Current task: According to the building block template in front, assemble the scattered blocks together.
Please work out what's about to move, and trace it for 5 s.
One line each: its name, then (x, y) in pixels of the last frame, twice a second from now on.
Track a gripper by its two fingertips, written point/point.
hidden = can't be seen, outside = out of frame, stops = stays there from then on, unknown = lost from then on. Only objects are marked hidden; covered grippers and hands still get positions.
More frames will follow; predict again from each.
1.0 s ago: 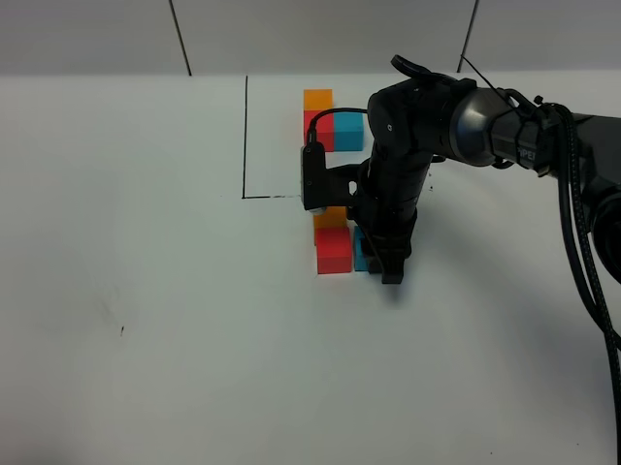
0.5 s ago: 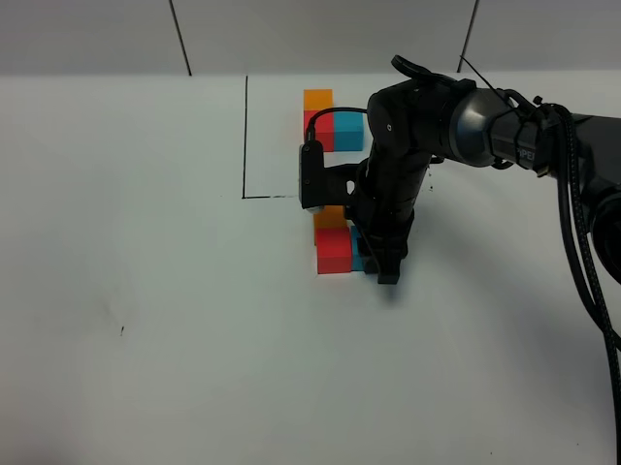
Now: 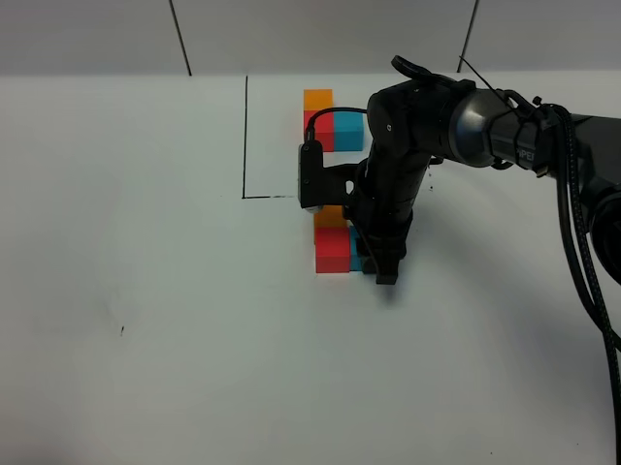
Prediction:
black robot gripper: (370, 271)/(368, 238) (369, 271)/(367, 238) (369, 272)/(367, 239) (369, 272)/(367, 239) (364, 279)/(362, 231) (392, 246)/(388, 203) (458, 207)/(481, 184) (523, 188)/(585, 184) outside outside outside

